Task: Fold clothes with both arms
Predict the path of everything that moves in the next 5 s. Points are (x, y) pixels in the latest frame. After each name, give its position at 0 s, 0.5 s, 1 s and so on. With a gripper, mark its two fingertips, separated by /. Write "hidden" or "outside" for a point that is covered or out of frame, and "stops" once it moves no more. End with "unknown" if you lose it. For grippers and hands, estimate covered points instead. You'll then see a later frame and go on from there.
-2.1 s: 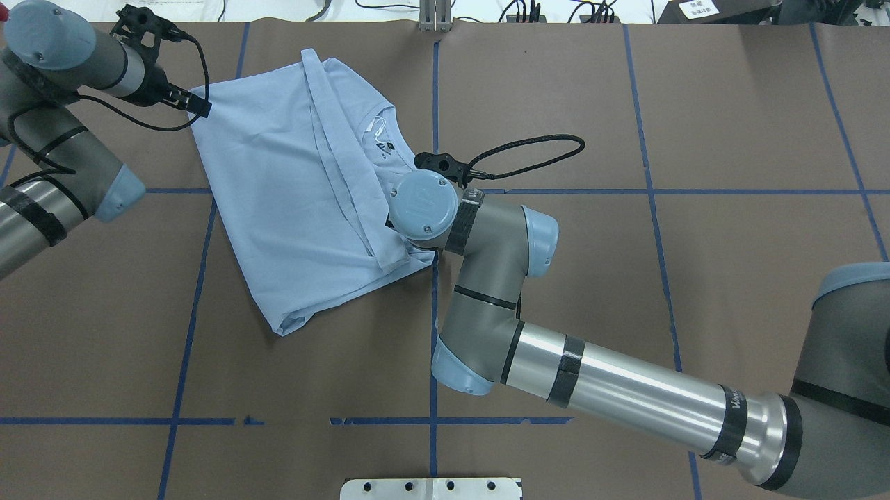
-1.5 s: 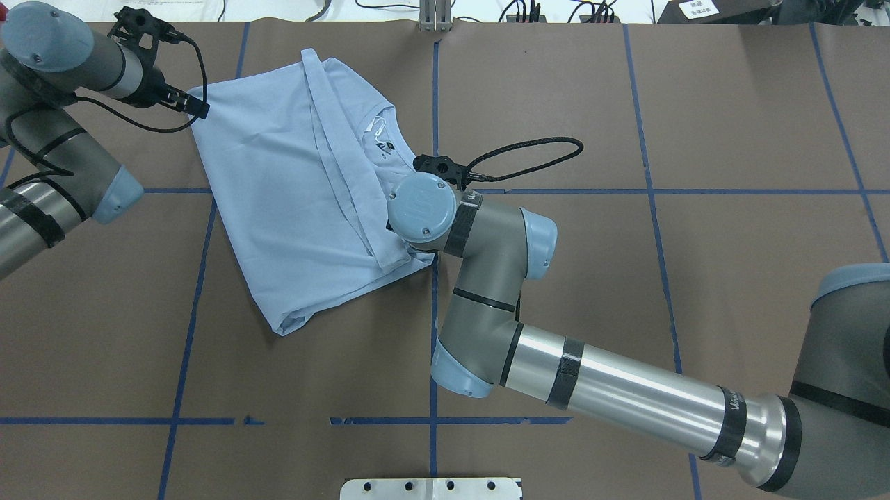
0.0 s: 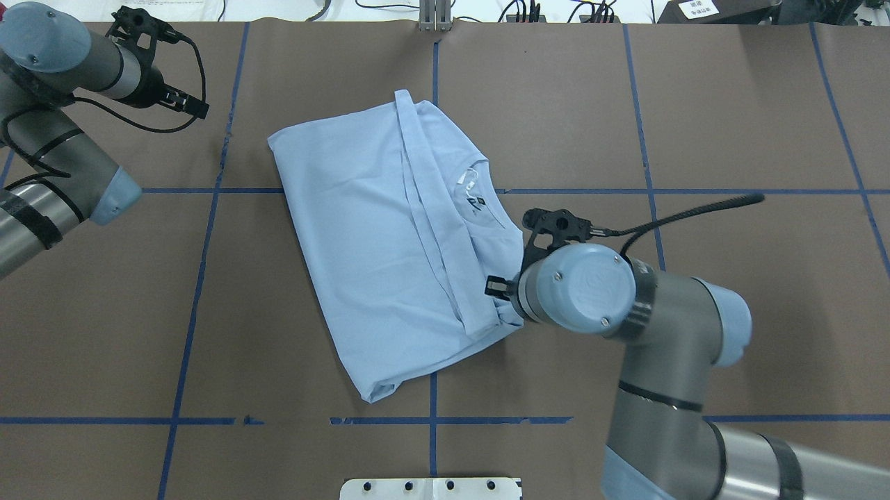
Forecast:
light blue T-shirt: (396, 244) (430, 286) (438, 297) stops
robot's right gripper: (516, 298)/(517, 298) (537, 383)/(538, 383) (517, 400)/(544, 402) (478, 412)/(534, 400) (478, 417)/(524, 395) (478, 428)/(516, 405) (478, 431)/(510, 410) (489, 422)/(495, 418) (490, 419)/(490, 419) (473, 424)/(489, 413) (471, 426)/(494, 410)

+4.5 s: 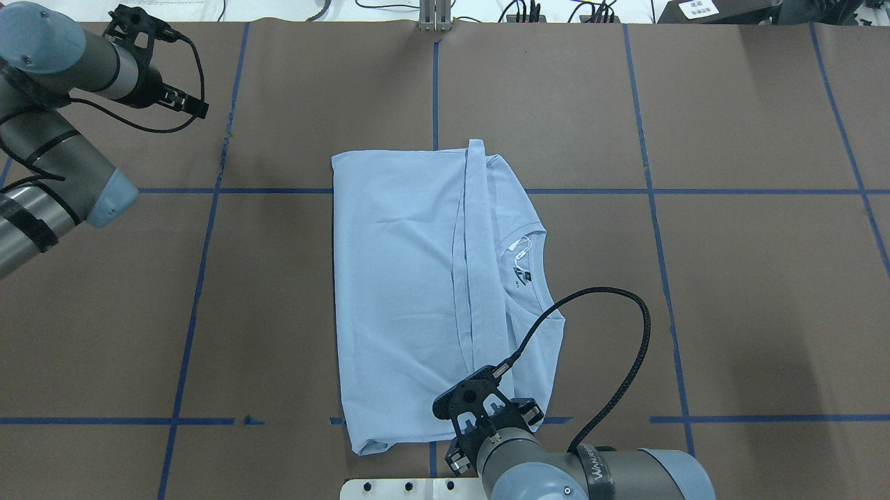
light blue T-shirt: (438, 297) (438, 297) (438, 297) (438, 297) (440, 298) (446, 306) (452, 314) stops
robot's left gripper: (162, 94)/(206, 113) (162, 94)/(206, 112) (162, 94)/(206, 112) (163, 97)/(207, 115) (162, 100)/(205, 117) (161, 100)/(205, 117) (162, 100)/(206, 117) (167, 115)/(211, 126) (201, 187)/(246, 187) (264, 303)/(309, 291) (312, 397)/(353, 379)
robot's right gripper: (473, 424)/(490, 412) (471, 426)/(494, 410) (480, 415)/(480, 415) (492, 398)/(492, 398) (557, 406)/(557, 406) (573, 434)/(573, 434) (537, 414)/(573, 406) (497, 370)/(555, 365) (495, 357)/(547, 364) (510, 338)/(559, 352) (516, 328)/(564, 343)

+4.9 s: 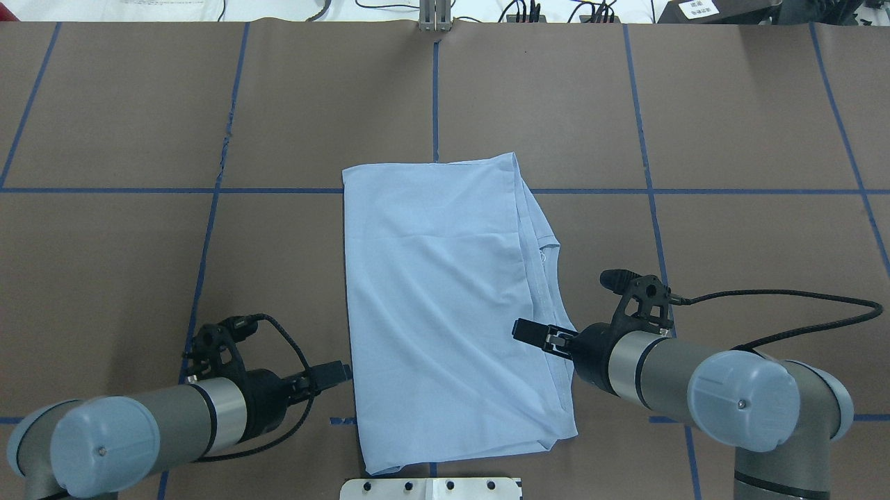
robot's left gripper: (307, 386)/(349, 368) (338, 433)/(376, 415) (348, 450)/(386, 433) (360, 454)/(395, 438) (361, 456)/(396, 440) (368, 458)/(402, 442) (376, 457)/(400, 444) (389, 450)/(390, 450) stops
robot's right gripper: (516, 329)/(564, 344) (516, 328)/(564, 343) (516, 328)/(564, 344) (516, 328)/(564, 344) (516, 328)/(564, 344) (517, 328)/(564, 344) (518, 328)/(565, 345) (531, 330)/(576, 352) (551, 358)/(595, 385) (545, 384)/(590, 409) (539, 392)/(582, 414)

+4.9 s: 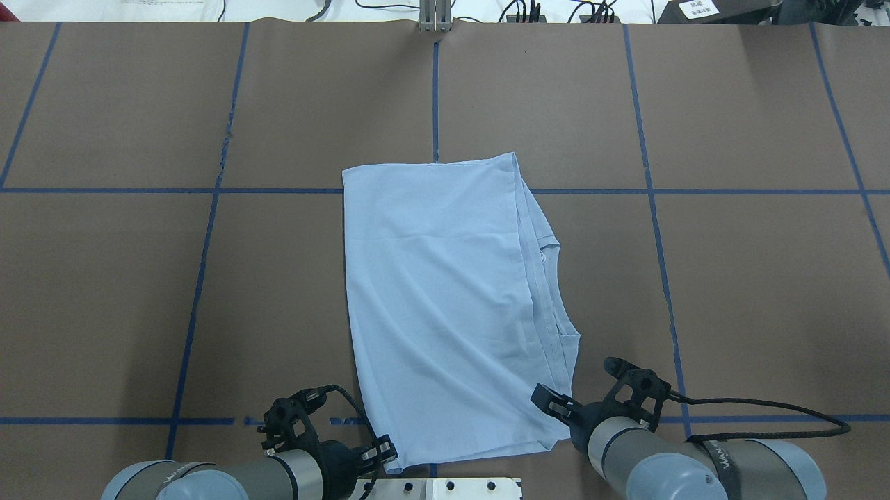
light blue T-shirt: (452, 314) (452, 314) (452, 314) (452, 314) (452, 313) (451, 315) (440, 347) (429, 310) (425, 289) (428, 283) (430, 277)
robot's left gripper: (394, 451)/(395, 450) (395, 451)/(396, 450) (395, 451)/(396, 450) (396, 451)/(397, 450) (396, 451)/(397, 450) (392, 455)/(393, 455) (359, 463)/(360, 462) (348, 368)/(349, 367) (344, 317)/(345, 317) (339, 289)/(340, 289) (334, 277)/(336, 276)
robot's right gripper: (541, 392)/(584, 414) (533, 387)/(575, 407) (536, 377)/(574, 395) (535, 375)/(559, 386) (540, 379)/(543, 380) (536, 373)/(538, 374) (547, 367)/(549, 368) (513, 315)/(516, 317) (495, 264)/(498, 265) (486, 241)/(489, 242) (490, 232)/(492, 233)

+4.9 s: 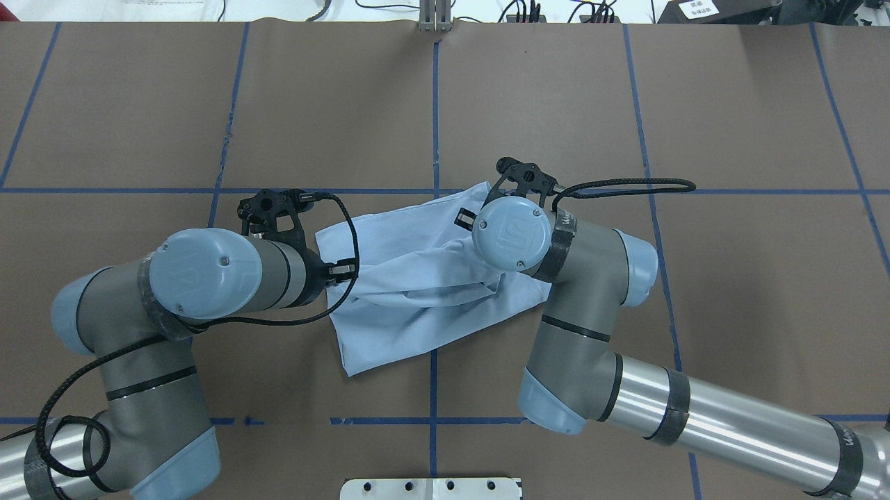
robot's left gripper: (335, 277)/(336, 277) (337, 272)/(339, 271) (318, 266)/(355, 258) (305, 263)/(359, 252) (305, 263)/(359, 252) (305, 264)/(359, 252) (306, 264)/(360, 252) (307, 269)/(360, 257) (332, 271)/(378, 252) (352, 266)/(373, 255) (356, 257)/(361, 255)
robot's right gripper: (489, 233)/(491, 234) (487, 224)/(493, 227) (457, 208)/(501, 227) (446, 249)/(494, 265) (456, 260)/(482, 268) (473, 240)/(474, 240) (471, 194)/(472, 195) (437, 170)/(461, 174) (424, 153)/(475, 164) stops

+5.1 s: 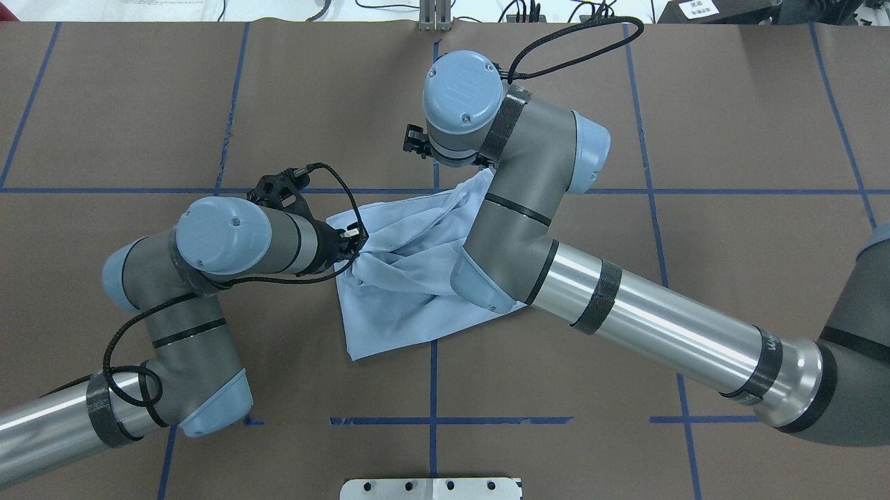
light blue T-shirt: (437, 267) (433, 264) (416, 258) stops
robot's left gripper: (355, 254)/(358, 252) (332, 227)/(333, 227) (322, 219)/(323, 219) (299, 213)/(336, 199) (292, 211)/(338, 193) stops
robot's right gripper: (426, 154)/(478, 165) (428, 156)/(480, 166) (426, 166)/(479, 176) (420, 216)/(472, 228) (433, 246)/(477, 259) (440, 249)/(473, 262) (447, 252)/(460, 257) (455, 254)/(456, 254) (455, 256)/(485, 267) (453, 267)/(483, 277) (455, 264)/(477, 272)

